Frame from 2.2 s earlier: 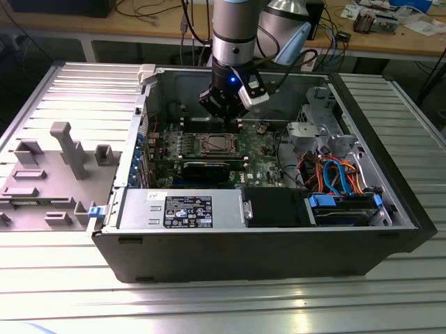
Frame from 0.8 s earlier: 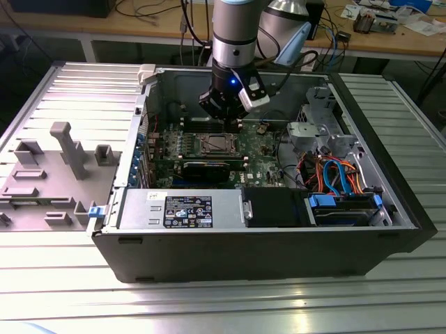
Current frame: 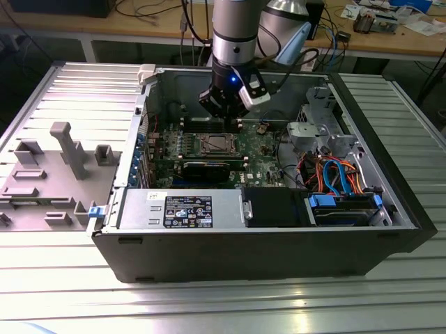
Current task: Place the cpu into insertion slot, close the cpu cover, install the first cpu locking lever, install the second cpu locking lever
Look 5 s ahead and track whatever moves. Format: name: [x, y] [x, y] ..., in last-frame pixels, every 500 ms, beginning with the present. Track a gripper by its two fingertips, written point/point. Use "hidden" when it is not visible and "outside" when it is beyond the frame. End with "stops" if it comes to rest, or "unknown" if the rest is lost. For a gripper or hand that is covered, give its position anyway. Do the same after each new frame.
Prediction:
gripper: [227, 129]/[226, 129] [227, 128]/[227, 128] [227, 129]/[227, 129] [227, 129]/[227, 129] [227, 127]/[227, 127] [227, 127]/[227, 127] [227, 129]/[227, 129] [227, 131]/[227, 131] [227, 132]/[227, 132] [228, 134]/[227, 134] [227, 139]/[226, 139]

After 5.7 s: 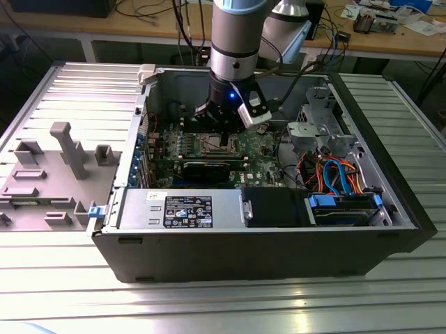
metal cpu locking lever: [228, 148] [226, 148] [225, 149] [223, 150] [222, 151] [220, 151] [220, 152] stops
gripper: [224, 144]/[224, 144] [222, 146]/[222, 146] [218, 147]/[218, 147] [216, 147]/[216, 147] [214, 148]/[213, 148] [210, 149]/[210, 149] [209, 150]/[209, 150] [209, 150]/[209, 150] [205, 150]/[204, 150] stops

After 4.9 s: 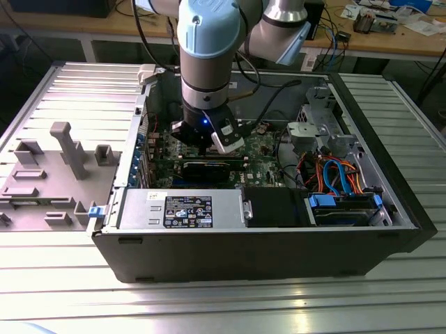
gripper: [203, 152]/[203, 152] [203, 153]/[203, 153] [203, 154]/[203, 154] [202, 155]/[202, 155] [201, 155]/[201, 155] [200, 155]/[200, 155] [199, 154]/[199, 154] [198, 152]/[198, 152] [198, 151]/[198, 151] [198, 148]/[198, 148] [198, 143]/[198, 143]

